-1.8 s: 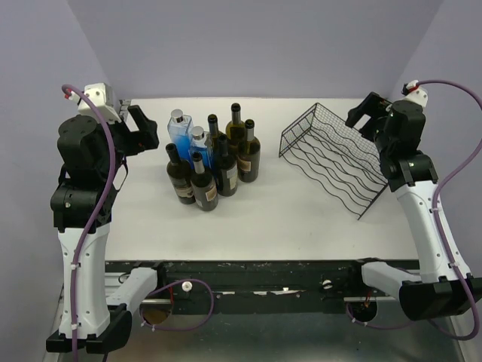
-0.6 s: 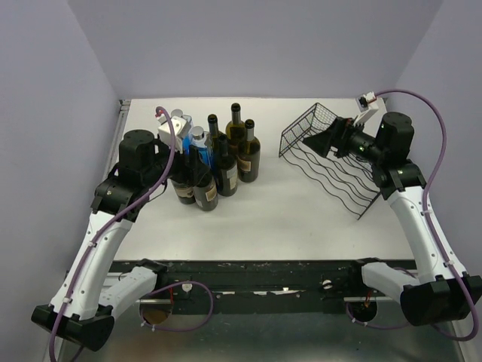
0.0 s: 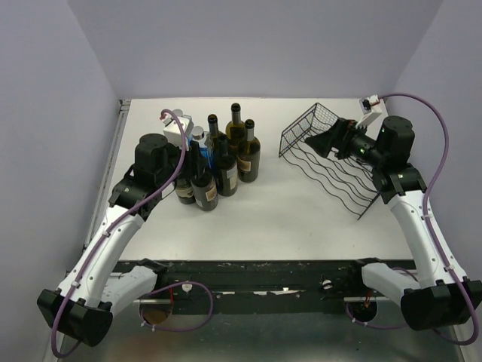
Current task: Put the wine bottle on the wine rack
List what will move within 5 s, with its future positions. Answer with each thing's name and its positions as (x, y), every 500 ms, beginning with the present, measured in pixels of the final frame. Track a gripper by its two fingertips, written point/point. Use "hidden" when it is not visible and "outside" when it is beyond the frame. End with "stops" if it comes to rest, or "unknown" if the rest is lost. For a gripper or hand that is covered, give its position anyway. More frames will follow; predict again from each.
wine bottle with silver neck and brown label: (203, 186) (208, 181) (214, 176) (225, 178) (230, 181) (233, 173) (239, 161) (250, 163) (253, 164) (253, 166) (249, 160)
robot's left gripper: (195, 156)/(207, 160) (199, 156)/(207, 159) (204, 147)/(213, 152) (220, 136)/(227, 142) (224, 142)/(231, 149) (221, 141)/(227, 150) (199, 134)/(216, 171) (187, 138)/(209, 167) (211, 168)/(227, 190) (216, 180)/(229, 197) (221, 185)/(228, 194)
robot's right gripper: (307, 139)/(325, 138) (307, 143)/(325, 139) (285, 166)/(297, 153) (245, 193)/(252, 167) (227, 208)/(234, 182) (225, 198)/(234, 173) (242, 176)/(256, 151) (258, 161)/(269, 138) (261, 161)/(266, 140) (261, 161)/(263, 141) (258, 163)/(261, 142)

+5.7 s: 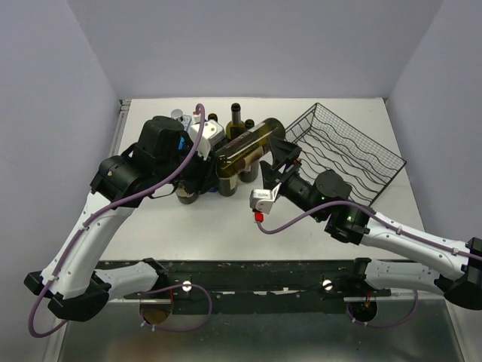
wine bottle with silver neck and brown label: (243, 151) (248, 141) (261, 163) (273, 174) (281, 166) (288, 158) (295, 152) (301, 145) stops
robot's left gripper: (214, 175)/(221, 182) (218, 165)/(225, 172) (239, 200)/(245, 206) (251, 196)/(258, 200) (259, 190)/(266, 194) (268, 181)/(275, 184) (279, 169)/(286, 172) (284, 164)/(291, 168) (284, 162)/(293, 166) (274, 159)/(294, 167) (270, 154)/(292, 164)
robot's right gripper: (261, 161)/(268, 137) (279, 151)/(305, 121) (299, 129)/(330, 117) (311, 141)/(337, 142) (315, 144)/(340, 146) (318, 144)/(343, 146) (322, 146)/(348, 148) (322, 147)/(348, 148) (322, 147)/(348, 148) (323, 146)/(350, 147) (326, 144)/(353, 146)

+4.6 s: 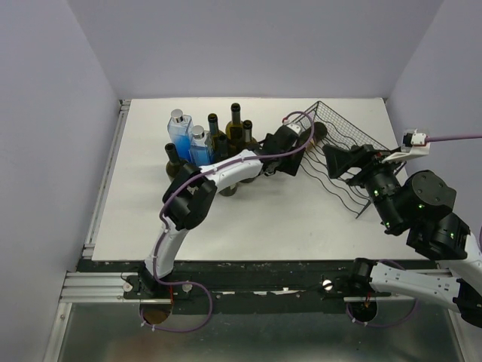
wine bottle with cream label: (181, 177) (181, 177) (181, 177) (181, 177) (181, 177) (181, 177) (184, 182) (190, 195) (197, 207) (205, 205) (208, 201)
robot's left gripper: (272, 160)/(293, 168) (271, 149)/(293, 160) (246, 130)/(272, 144) (160, 141)/(190, 143) (160, 158)/(180, 156) (171, 150)/(184, 150) (171, 154)/(181, 155) (175, 150)/(185, 155) (194, 169)/(202, 177) (202, 169)/(208, 178) (204, 171)/(209, 183)
robot's right gripper: (326, 144)/(352, 146) (326, 144)/(353, 145) (311, 142)/(340, 142) (282, 146)/(310, 143) (276, 149)/(303, 145) (275, 156)/(303, 149) (265, 167)/(290, 154) (232, 202)/(246, 177) (215, 217)/(221, 189) (210, 232)/(211, 202) (206, 230)/(206, 205)

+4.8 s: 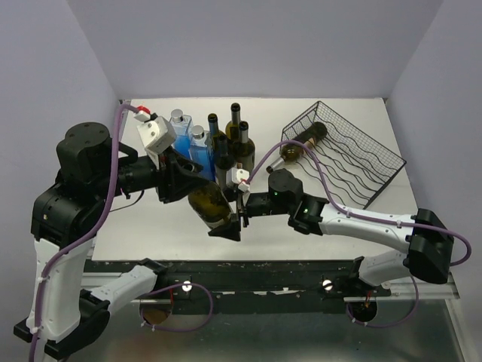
wine bottle with cream label: (209, 201) (208, 200) (225, 191) (241, 183) (249, 180) (249, 182) (250, 172) (251, 161) (253, 154) (271, 185) (284, 186)
robot's left gripper: (205, 169)/(210, 180) (205, 170)/(209, 183) (185, 149)/(204, 185) (171, 140)/(195, 176) (203, 160)/(220, 182) (216, 188)/(228, 209) (223, 193)/(228, 201) (223, 191)/(228, 198) (221, 174)/(227, 181) (241, 208)/(247, 214) (260, 205)/(266, 209)
robot's right gripper: (209, 233)/(210, 203) (205, 226)/(207, 198) (229, 196)/(240, 168) (258, 176)/(269, 152) (268, 171)/(273, 151) (270, 169)/(274, 149) (271, 170)/(276, 150) (272, 171)/(278, 148) (282, 171)/(300, 145) (310, 149)/(345, 125) (315, 147)/(349, 126)

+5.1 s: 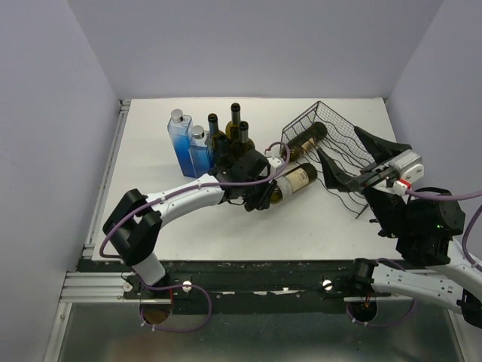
wine bottle with cream label: (287, 185) (300, 175) (312, 165) (321, 158) stops
robot's left gripper: (263, 202)/(269, 207) (275, 196)/(281, 200) (292, 186)/(299, 189) (301, 177)/(308, 180) (299, 175)/(312, 180) (290, 173)/(309, 183) (264, 166)/(284, 182) (215, 147)/(241, 158) (210, 153)/(231, 156) (215, 144)/(233, 146) (221, 143)/(230, 145)
robot's right gripper: (318, 147)/(353, 126) (321, 150)/(355, 129) (323, 152)/(357, 131) (322, 154)/(355, 134) (324, 154)/(357, 135) (324, 152)/(357, 133) (305, 148)/(336, 133) (282, 127)/(314, 120) (283, 130)/(313, 125) (287, 135)/(316, 132) (283, 147)/(312, 141)

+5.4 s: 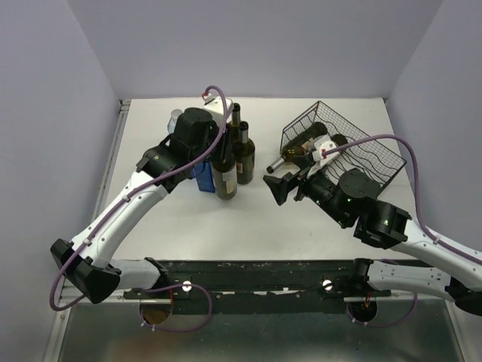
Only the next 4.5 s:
dark wine bottle with white label: (224, 170) (224, 181) (227, 187) (232, 183) (237, 178) (246, 177) (255, 177) stops
robot's left gripper: (222, 143)/(231, 147) (220, 143)/(228, 151) (228, 158)/(234, 167) (227, 160)/(232, 170) (212, 149)/(227, 184) (185, 133)/(209, 165) (213, 165)/(229, 191) (222, 184)/(233, 206) (225, 198)/(229, 203) (226, 191)/(231, 199)
robot's right gripper: (265, 176)/(291, 157) (237, 203)/(254, 178) (221, 214)/(232, 187) (218, 214)/(228, 189) (232, 196)/(245, 171) (257, 177)/(269, 155) (269, 167)/(276, 148) (268, 165)/(273, 147) (268, 165)/(271, 147) (270, 164)/(277, 144)

